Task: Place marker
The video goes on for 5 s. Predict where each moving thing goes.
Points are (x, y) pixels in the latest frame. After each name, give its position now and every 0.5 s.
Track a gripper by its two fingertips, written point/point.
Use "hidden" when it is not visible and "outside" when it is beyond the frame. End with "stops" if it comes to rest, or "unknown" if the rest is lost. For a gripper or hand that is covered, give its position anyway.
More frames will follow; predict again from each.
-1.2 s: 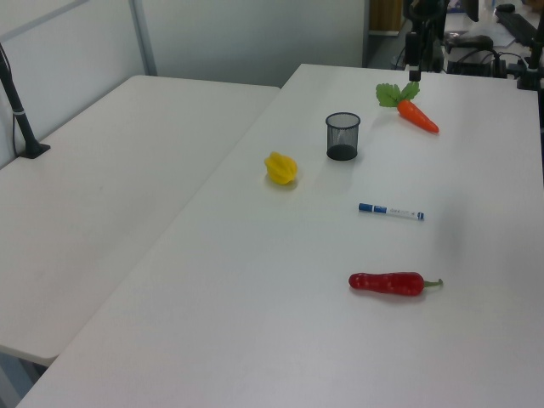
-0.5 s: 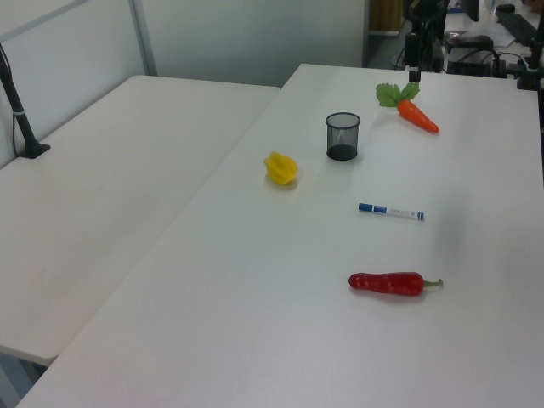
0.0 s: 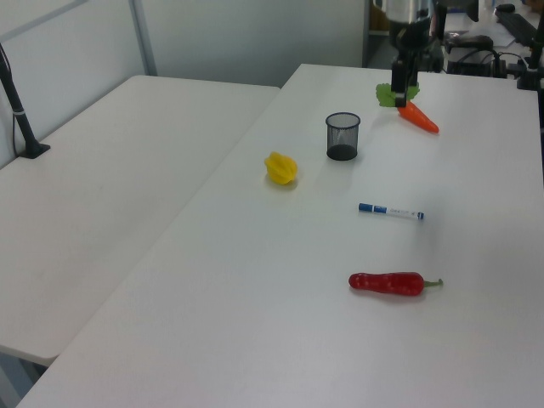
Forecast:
blue and white marker: (391, 212) (391, 212) (391, 212) (392, 210) (391, 209) (387, 180) (376, 128) (354, 96) (336, 96) (333, 108) (336, 124)
gripper: (410, 88)/(400, 107) (392, 143)/(384, 165) (385, 175)/(377, 196) (376, 200)/(371, 211) (373, 207)/(371, 211) (370, 180)/(367, 184) (358, 121)/(355, 124) (343, 81)/(339, 83) (325, 83)/(321, 85) (323, 96)/(320, 98) (328, 93)/(316, 100)

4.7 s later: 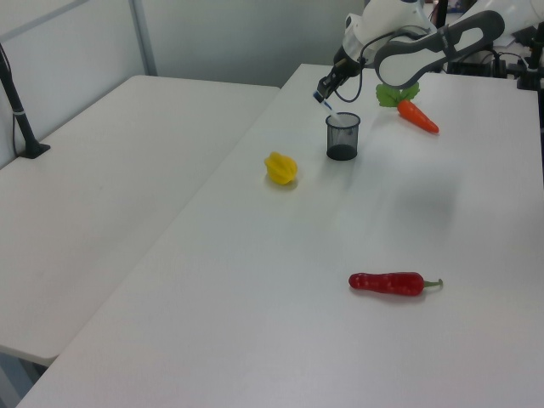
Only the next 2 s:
blue and white marker: (332, 113) (338, 130) stops
gripper: (324, 96)/(319, 99) (331, 90)/(314, 100) (338, 88)/(319, 103) (377, 93)/(363, 114) (407, 83)/(397, 102)

